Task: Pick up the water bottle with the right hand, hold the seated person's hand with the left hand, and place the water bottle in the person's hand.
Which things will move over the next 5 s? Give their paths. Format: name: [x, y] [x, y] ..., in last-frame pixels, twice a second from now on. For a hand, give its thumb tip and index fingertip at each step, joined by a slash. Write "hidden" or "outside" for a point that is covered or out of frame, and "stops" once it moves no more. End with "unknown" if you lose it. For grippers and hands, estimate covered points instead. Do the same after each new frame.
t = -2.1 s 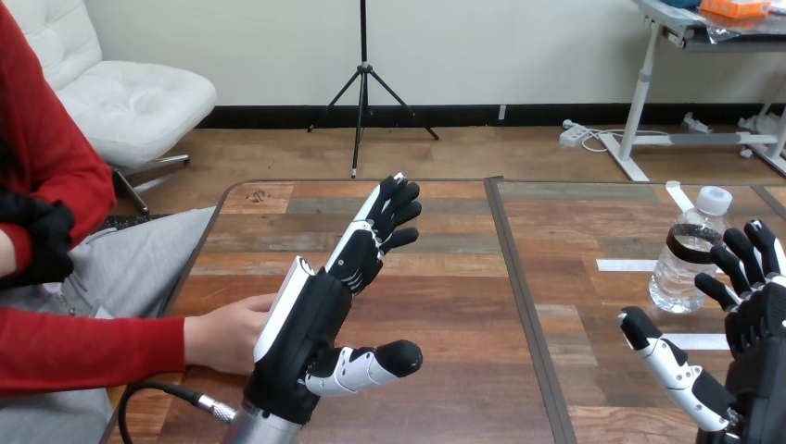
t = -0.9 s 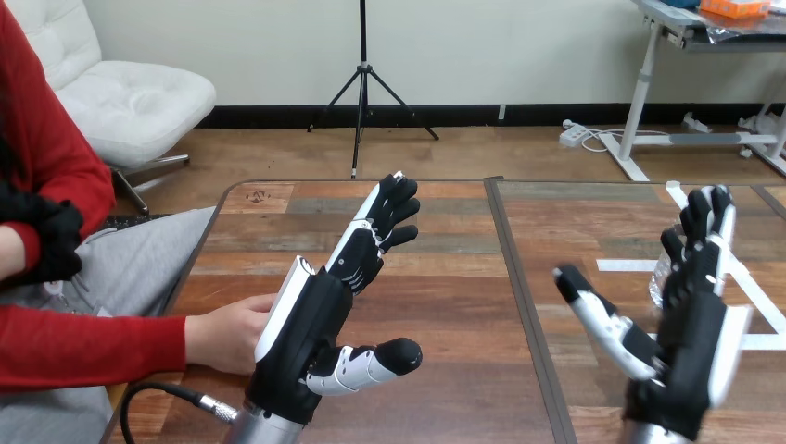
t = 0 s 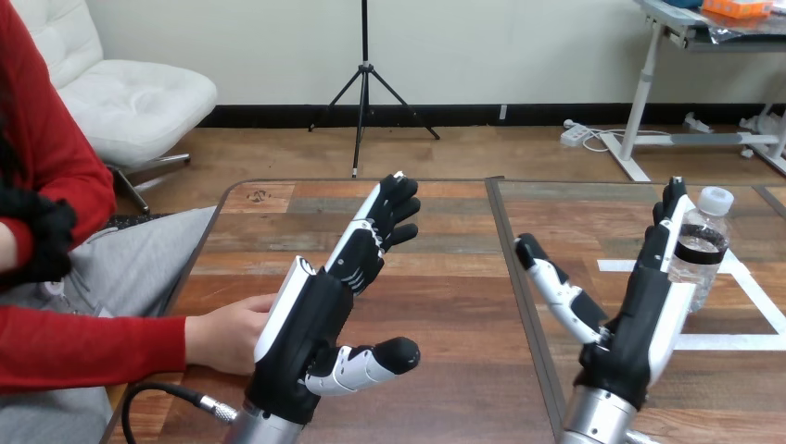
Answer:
left robot hand: [413, 353]/[398, 177] [410, 353]/[395, 175] [410, 351]/[395, 174] [409, 350]/[394, 173] [408, 349]/[393, 172] [407, 348]/[391, 171] [405, 347]/[388, 170] [404, 346]/[388, 169] [403, 344]/[387, 169] stops
right robot hand: [523, 239]/[677, 182] [502, 228]/[657, 177] [462, 214]/[604, 154] [446, 208]/[584, 144] [447, 220]/[583, 151] [451, 231]/[581, 156] [457, 230]/[578, 153] [459, 228]/[576, 149] [458, 226]/[577, 146] [445, 227]/[569, 145] [441, 221]/[568, 145]
person's left hand with scrunchie (right in image): outside outside outside outside outside outside outside outside outside [43, 232]/[54, 268] [203, 205]/[207, 223]

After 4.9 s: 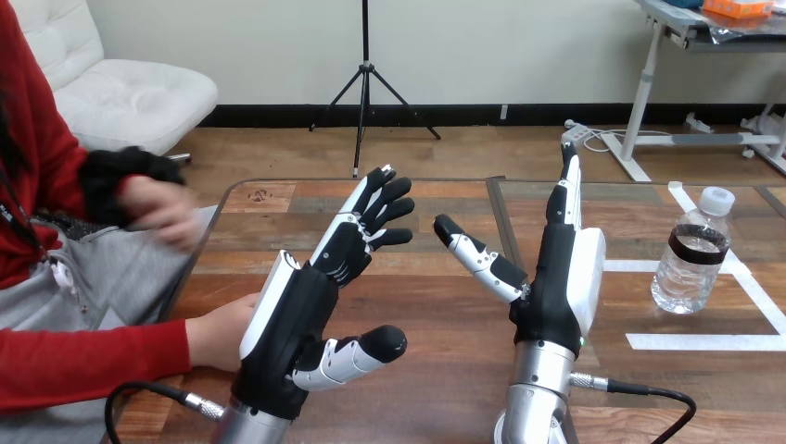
right robot hand: [440, 221]/[567, 145] [447, 224]/[571, 147] [452, 228]/[575, 149] [451, 231]/[574, 149] [448, 229]/[571, 148] [447, 220]/[572, 148] [455, 213]/[576, 150] [464, 207]/[581, 151] [466, 206]/[586, 151] [465, 213]/[592, 150] [465, 222]/[593, 149]
person's left hand with scrunchie (right in image): [190, 205]/[194, 223] [253, 203]/[258, 220] [304, 207]/[307, 221] [307, 225]/[304, 235] stops

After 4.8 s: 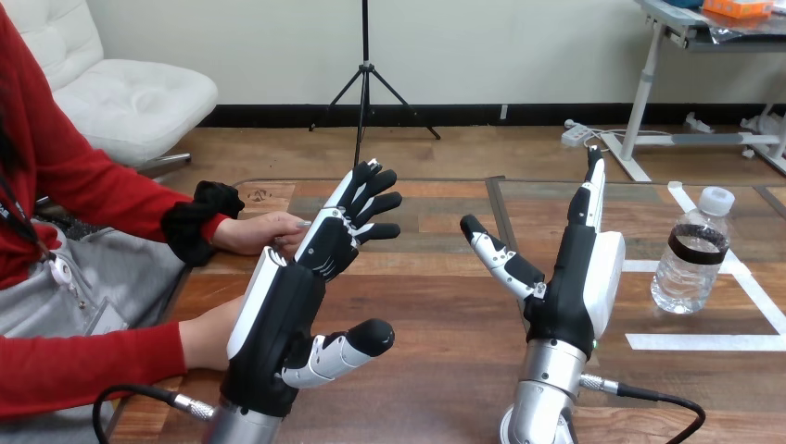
right robot hand: [467, 221]/[593, 150] [463, 224]/[592, 148] [462, 213]/[592, 144] [493, 202]/[625, 146] [532, 219]/[670, 169] [571, 235]/[715, 191] [613, 237]/[768, 194] [639, 236]/[783, 208] [652, 240]/[784, 219] [663, 257]/[784, 240] [674, 267]/[784, 252]

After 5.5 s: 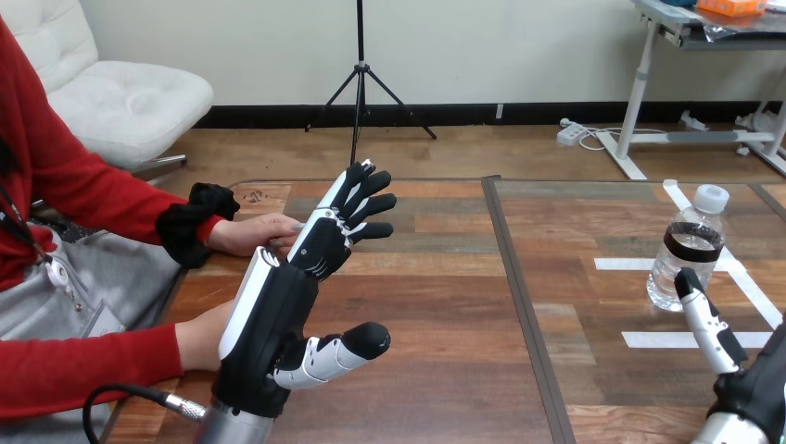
left robot hand: [384, 337]/[367, 163] [384, 337]/[368, 163] [385, 337]/[368, 163] [386, 337]/[369, 162] [388, 338]/[371, 163] [388, 339]/[370, 162] [391, 339]/[371, 162] [392, 340]/[371, 164] [392, 343]/[371, 168] [394, 346]/[373, 172] [400, 354]/[379, 173]
right robot hand: [684, 274]/[784, 260] [686, 260]/[784, 246] [681, 251]/[784, 237] [677, 244]/[784, 233] [672, 238]/[784, 228] [665, 234]/[784, 227] [656, 233]/[775, 228] [650, 229]/[765, 224] [644, 222]/[757, 217] [640, 216]/[752, 210] [641, 223]/[750, 220]

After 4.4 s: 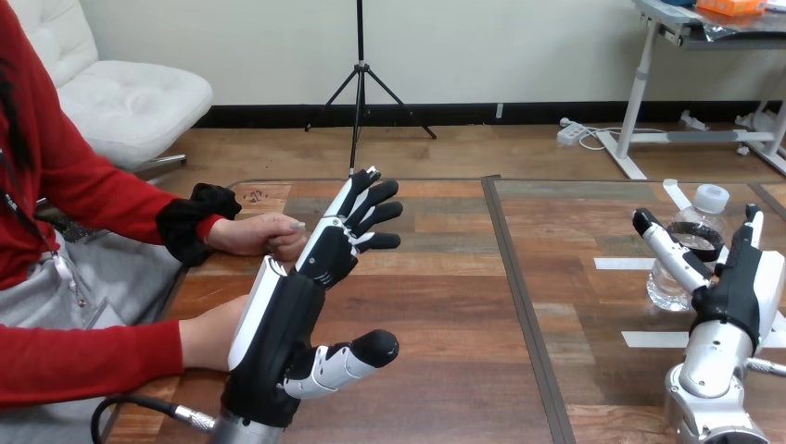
clear water bottle with black band: [690, 251] [690, 251] [690, 251] [690, 251] [689, 251] [685, 250] [685, 250] [683, 248] [660, 245] [651, 244] [647, 244]
left robot hand: [393, 345]/[372, 172] [399, 352]/[378, 172] [404, 360]/[381, 174] [403, 369]/[378, 179] [401, 382]/[376, 183] [395, 392]/[370, 189] [399, 399]/[376, 202] [402, 399]/[383, 206] [406, 399]/[388, 207] [408, 397]/[392, 206] [411, 394]/[394, 204]
right robot hand: [640, 215]/[753, 209] [641, 221]/[751, 218] [642, 228]/[749, 226] [642, 232]/[749, 230] [636, 240]/[743, 236] [634, 243]/[741, 239] [631, 250]/[739, 242] [637, 249]/[733, 242] [640, 253]/[705, 244] [636, 254]/[688, 246] [631, 253]/[675, 249]

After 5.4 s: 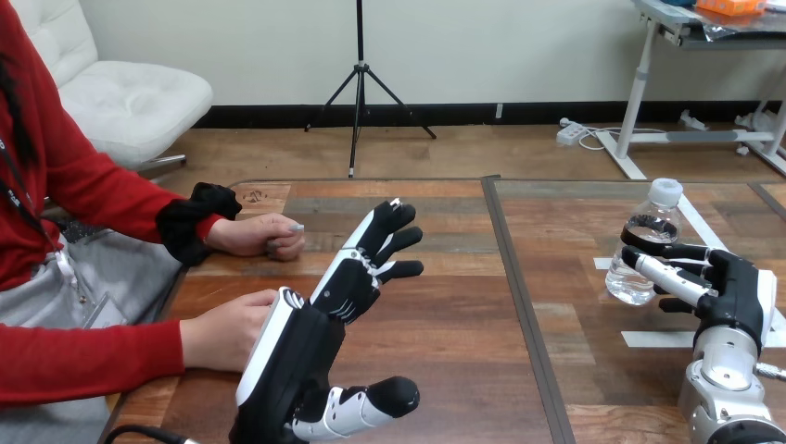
left robot hand: [413, 392]/[397, 202] [417, 387]/[403, 194] [420, 384]/[407, 192] [421, 381]/[407, 190] [420, 378]/[407, 188] [420, 377]/[407, 188] [420, 378]/[407, 188] [421, 379]/[408, 189] [423, 374]/[410, 194] [425, 357]/[413, 182] [427, 340]/[415, 163]
right robot hand: [626, 253]/[664, 251] [618, 254]/[657, 248] [611, 254]/[650, 245] [600, 254]/[640, 243] [588, 255]/[628, 241] [578, 277]/[617, 265] [578, 303]/[614, 299] [584, 320]/[620, 322] [589, 303]/[636, 291] [605, 240]/[660, 203] [621, 175]/[683, 120]

